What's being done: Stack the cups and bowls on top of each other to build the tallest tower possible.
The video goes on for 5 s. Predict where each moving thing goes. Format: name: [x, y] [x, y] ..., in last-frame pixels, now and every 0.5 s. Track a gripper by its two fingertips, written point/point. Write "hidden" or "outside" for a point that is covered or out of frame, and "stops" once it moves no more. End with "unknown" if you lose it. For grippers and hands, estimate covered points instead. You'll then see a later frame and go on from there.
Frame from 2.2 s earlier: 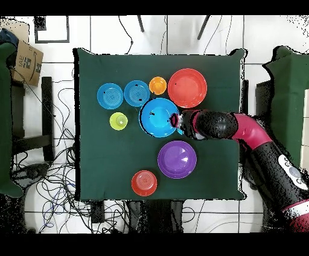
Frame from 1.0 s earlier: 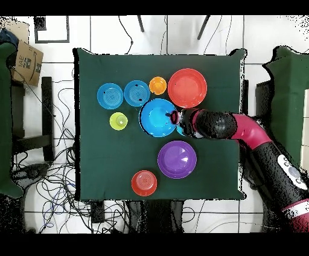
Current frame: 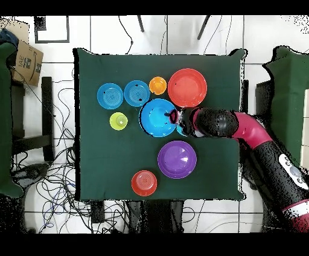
large red bowl: [187, 88] [187, 88] [187, 88] [187, 88] [187, 88] [187, 88] [188, 88] [189, 89] [191, 92] [194, 93] [193, 91]
gripper: [167, 114]/[175, 114] [169, 118]/[177, 119] [174, 116]/[183, 116] [183, 102]/[192, 102] [193, 87]/[203, 86] [191, 87]/[201, 85] [187, 95]/[196, 95] [189, 102]/[198, 102] [193, 100]/[202, 101] [192, 101]/[201, 102] [191, 101]/[200, 102]

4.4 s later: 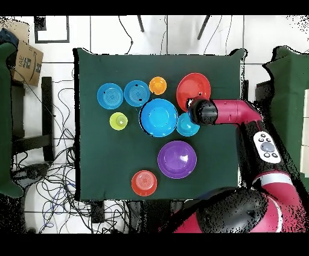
large red bowl: [194, 93] [193, 92] [193, 91] [193, 92] [193, 92] [193, 92] [193, 92] [193, 92] [193, 92] [193, 92] [193, 101]
gripper: [192, 101]/[201, 102] [191, 101]/[200, 102] [192, 103]/[201, 104] [197, 102]/[206, 104] [201, 100]/[210, 102] [198, 100]/[207, 101] [196, 101]/[205, 103] [196, 104]/[205, 104] [199, 104]/[208, 105] [198, 106]/[206, 107] [197, 105]/[206, 106]

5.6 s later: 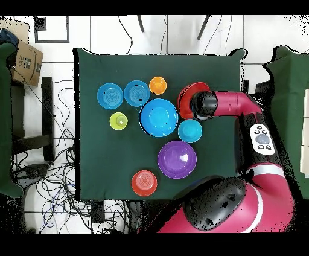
large red bowl: [195, 100] [190, 97] [188, 93] [188, 92] [188, 92] [188, 92] [188, 92] [188, 92] [190, 95] [192, 98] [192, 99]
gripper: [197, 105]/[205, 105] [195, 104]/[204, 105] [193, 109]/[202, 111] [201, 112]/[201, 112] [198, 116]/[198, 116] [195, 115]/[195, 115] [195, 111]/[195, 111] [198, 107]/[198, 107] [199, 112]/[199, 112] [202, 115]/[202, 115] [203, 115]/[203, 115]

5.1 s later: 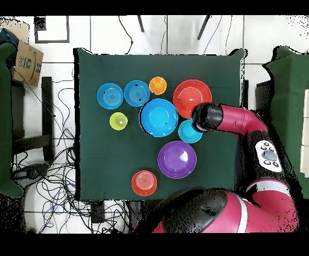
gripper: [203, 115]/[203, 115] [200, 112]/[208, 115] [200, 111]/[208, 114] [200, 108]/[208, 112] [197, 108]/[205, 111] [196, 108]/[204, 112] [196, 108]/[204, 112] [199, 108]/[202, 109] [200, 106]/[203, 107] stops

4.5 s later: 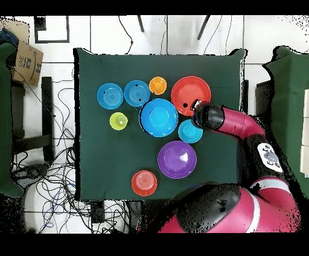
large red bowl: [191, 96] [191, 96] [186, 96] [180, 95] [176, 94] [173, 94] [173, 94] [173, 94] [173, 98] [172, 100] [166, 95]
large blue bowl: [158, 118] [158, 118] [158, 118] [156, 121] [151, 131] [145, 147] [142, 152] stops
orange cup: [158, 86] [158, 86] [158, 86] [155, 83] [153, 81] [153, 81] [153, 81] [154, 82] [157, 86] [157, 86] hidden
lime green cup: hidden hidden hidden hidden hidden [158, 128] [164, 132] [168, 134] stops
gripper: [200, 105]/[203, 106] [200, 105]/[201, 106] [200, 102]/[200, 102] [193, 102]/[193, 102] [188, 103]/[188, 103] [187, 103]/[187, 103] [186, 102]/[186, 102] [187, 102]/[187, 102] [187, 107]/[187, 107] [188, 110]/[188, 110] [181, 103]/[181, 103]

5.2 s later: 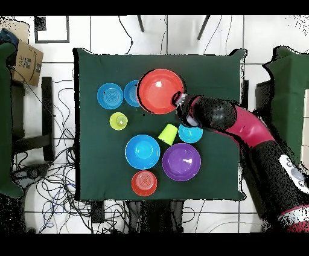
large red bowl: [161, 91] [152, 91] [151, 90] [151, 89] [152, 88] [152, 87] [152, 87] [152, 86] [153, 84] stops
gripper: [182, 103]/[182, 103] [169, 99]/[169, 99] [167, 98]/[167, 98] [165, 97]/[165, 97] [166, 94]/[166, 94] [166, 94]/[166, 94] [166, 94]/[166, 94] [166, 94]/[166, 94] [166, 92]/[166, 92] stops

